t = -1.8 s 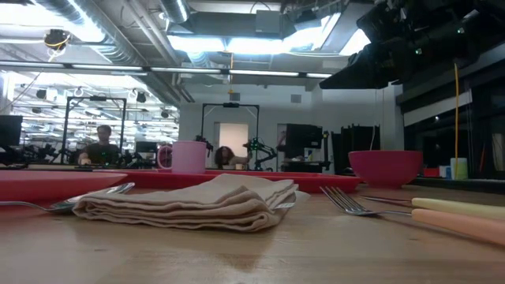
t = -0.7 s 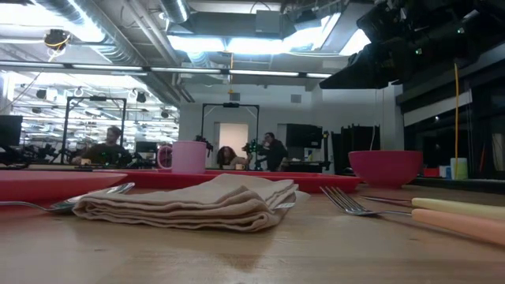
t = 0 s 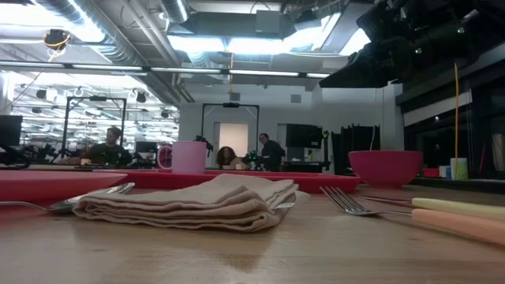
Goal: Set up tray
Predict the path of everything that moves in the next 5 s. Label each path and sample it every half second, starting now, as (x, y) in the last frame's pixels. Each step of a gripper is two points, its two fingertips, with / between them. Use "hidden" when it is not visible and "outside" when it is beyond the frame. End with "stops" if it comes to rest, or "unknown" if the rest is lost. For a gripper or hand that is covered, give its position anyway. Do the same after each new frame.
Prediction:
red-orange plate: (24, 186) (24, 186) (24, 186) (24, 186) (25, 178) (34, 153) (59, 101) (103, 85) (133, 41) (162, 40) (163, 77)
robot's left gripper: outside outside outside outside outside outside outside outside outside outside (103, 73)/(103, 73)

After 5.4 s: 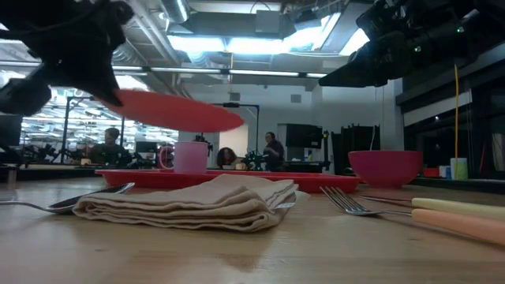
red-orange plate: (170, 111) (174, 133) (178, 155) (180, 169) (181, 170) (182, 171) (183, 168) (184, 171) stops
robot's left gripper: (121, 104)/(121, 104) (126, 131)/(126, 131) (134, 159)/(134, 160) (137, 166)/(137, 167) (138, 173)/(138, 173) (140, 170)/(137, 173) (145, 160)/(140, 167) (148, 141)/(143, 149) (150, 108)/(146, 114) (138, 97)/(138, 97) (144, 76)/(144, 76)
robot's right gripper: (319, 81)/(318, 82) (320, 86)/(320, 86) (320, 86)/(320, 86) (320, 86)/(320, 86) (320, 86)/(320, 86) (320, 86)/(320, 86) (320, 86)/(320, 86) (321, 85)/(320, 86) (321, 85)/(320, 85) (319, 85)/(319, 85) (327, 92)/(327, 92)

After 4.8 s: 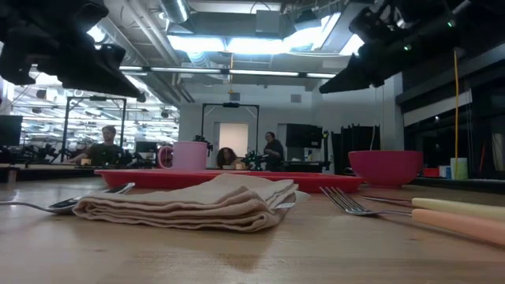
robot's left gripper: (137, 93)/(137, 93) (149, 51)/(149, 51) (152, 54)/(151, 54) (155, 57)/(155, 57) (157, 64)/(157, 64) (158, 75)/(158, 75) (159, 75)/(158, 75) (159, 74)/(159, 74) (159, 72)/(159, 72) stops
robot's right gripper: (319, 91)/(320, 91) (353, 84)/(353, 84) (374, 98)/(375, 99) (376, 111)/(382, 113) (392, 138)/(400, 139) (395, 149)/(404, 149) (395, 149)/(405, 149) (396, 149)/(406, 149) (397, 150)/(409, 149) (414, 150)/(426, 148) (408, 149)/(421, 148)

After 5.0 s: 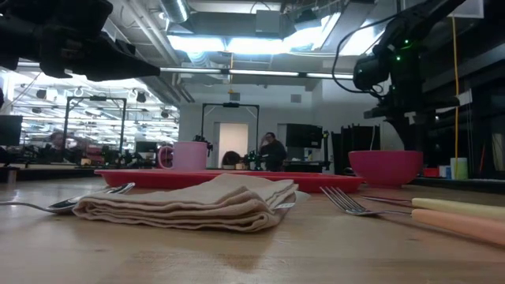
magenta bowl: (386, 168) (387, 168) (387, 168) (386, 167) (371, 165) (340, 135) (310, 108) (280, 98) (247, 104) (231, 118) (220, 135)
robot's left gripper: (157, 70)/(157, 70) (156, 69)/(156, 69) (156, 69)/(156, 69) (156, 69)/(156, 69) (157, 68)/(157, 68) (160, 69)/(159, 69) (162, 66)/(161, 65) (162, 70)/(161, 70) (163, 75)/(163, 75) (164, 72)/(164, 72) (169, 65)/(168, 65)
robot's right gripper: (408, 149)/(421, 148) (420, 164)/(433, 163) (417, 174)/(430, 173) (414, 172)/(419, 171) (394, 161)/(395, 161) (365, 137)/(365, 137) (323, 109)/(323, 109) (294, 110)/(294, 111) (260, 112)/(261, 112) (234, 139)/(234, 140) (229, 150)/(230, 151)

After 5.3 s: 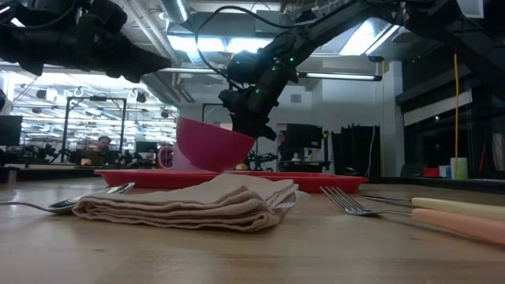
magenta bowl: (214, 145) (212, 145) (208, 151) (205, 154) stops
robot's left gripper: (169, 62)/(169, 62) (169, 62)/(169, 62) (169, 62)/(169, 62) (169, 62)/(169, 62) (169, 59)/(169, 59) (168, 63)/(168, 63) (166, 61)/(166, 61) (178, 76)/(178, 76) (203, 82)/(203, 82) (201, 108)/(198, 108) (189, 140)/(185, 143)
robot's right gripper: (229, 151)/(230, 152) (228, 151)/(229, 152) (225, 149)/(228, 151) (213, 140)/(219, 144) (214, 131)/(219, 135) (218, 88)/(218, 88) (224, 104)/(224, 104) (267, 105)/(267, 105) (273, 112)/(273, 112) stops

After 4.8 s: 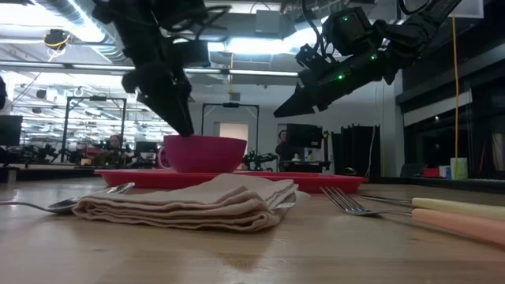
magenta bowl: (205, 154) (200, 154) (194, 154) (188, 154) stops
robot's left gripper: (191, 132)/(187, 134) (180, 144)/(175, 147) (172, 147)/(171, 148) (172, 147)/(171, 148) (173, 148)/(172, 148) (173, 148)/(172, 149) (177, 145)/(171, 149) (180, 138)/(171, 144) (183, 89)/(175, 91) (175, 73)/(174, 73) (161, 64)/(161, 64)
robot's right gripper: (274, 115)/(274, 115) (274, 116)/(275, 116) (274, 116)/(275, 116) (274, 116)/(275, 116) (274, 116)/(275, 116) (274, 116)/(275, 116) (274, 116)/(275, 116) (274, 116)/(275, 116) (275, 116)/(275, 116) (267, 103)/(267, 103) (263, 84)/(264, 84)

